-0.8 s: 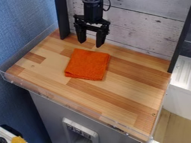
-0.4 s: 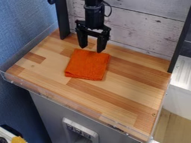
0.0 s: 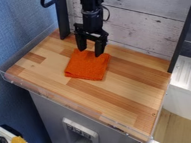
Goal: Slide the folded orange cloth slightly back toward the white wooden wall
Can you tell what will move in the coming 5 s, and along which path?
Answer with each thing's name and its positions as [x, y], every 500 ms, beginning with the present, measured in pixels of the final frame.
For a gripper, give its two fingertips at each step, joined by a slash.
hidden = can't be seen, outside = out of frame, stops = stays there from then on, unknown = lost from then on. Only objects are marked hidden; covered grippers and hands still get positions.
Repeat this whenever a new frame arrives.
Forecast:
folded orange cloth: [88, 64] [88, 64] [88, 64] [88, 64] [89, 61] [91, 59] [93, 59] stops
black robot gripper: [81, 51]/[97, 57] [79, 62]/[87, 66] [81, 65]/[83, 67] [83, 64]/[85, 65] [84, 60]/[86, 61] [87, 59]/[89, 60] [89, 59]/[91, 59] [86, 51]/[95, 53] [80, 39]/[97, 43] [78, 35]/[97, 40] [81, 35]/[101, 40]

